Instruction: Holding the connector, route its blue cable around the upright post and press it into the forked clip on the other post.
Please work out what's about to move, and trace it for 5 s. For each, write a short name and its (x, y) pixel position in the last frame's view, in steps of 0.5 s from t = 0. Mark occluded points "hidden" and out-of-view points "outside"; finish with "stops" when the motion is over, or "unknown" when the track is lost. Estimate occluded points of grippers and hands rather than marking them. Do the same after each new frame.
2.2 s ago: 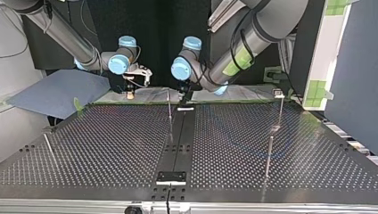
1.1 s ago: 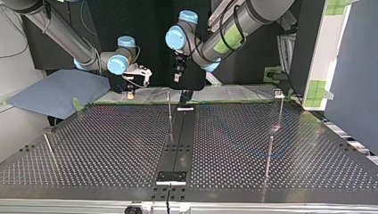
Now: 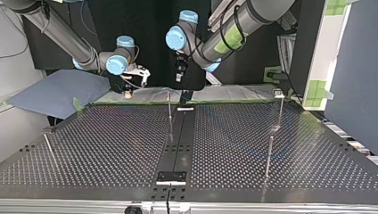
thin blue cable with connector: (219, 123) (218, 122) (218, 122) (219, 121) (220, 121) (221, 120) (223, 120) (225, 120) (226, 119) (228, 117) (230, 116)
robot's left gripper: (180, 77) (180, 78) (181, 78) (182, 78) (182, 79) (183, 79) (183, 79) (177, 77) (182, 82) (180, 81) (189, 81)
robot's right gripper: (129, 93) (124, 93) (124, 92) (129, 88) (136, 90) (136, 90) (136, 89) (139, 89) (139, 90) (144, 86) (147, 84)

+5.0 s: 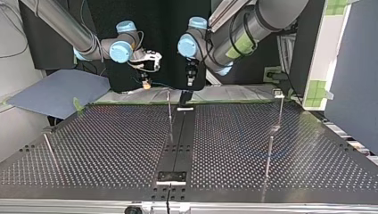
robot's left gripper: (189, 81) (189, 84) (190, 88) (189, 90) (188, 91) (187, 91) (186, 88) (185, 86) (183, 89) (182, 91) (182, 93)

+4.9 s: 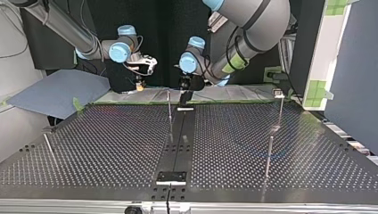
thin blue cable with connector: (227, 117) (226, 118) (223, 120) (221, 122) stops
robot's left gripper: (182, 92) (182, 95) (181, 97) (182, 105) (185, 105) (185, 98) (182, 93) (177, 81) stops
robot's right gripper: (141, 86) (139, 88) (134, 90) (129, 92) (129, 92) (130, 92) (130, 91) stops

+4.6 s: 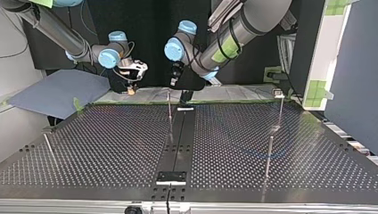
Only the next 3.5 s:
robot's left gripper: (174, 81) (173, 80) (180, 81) (183, 77) (187, 73) (196, 67) (203, 57) (212, 42)

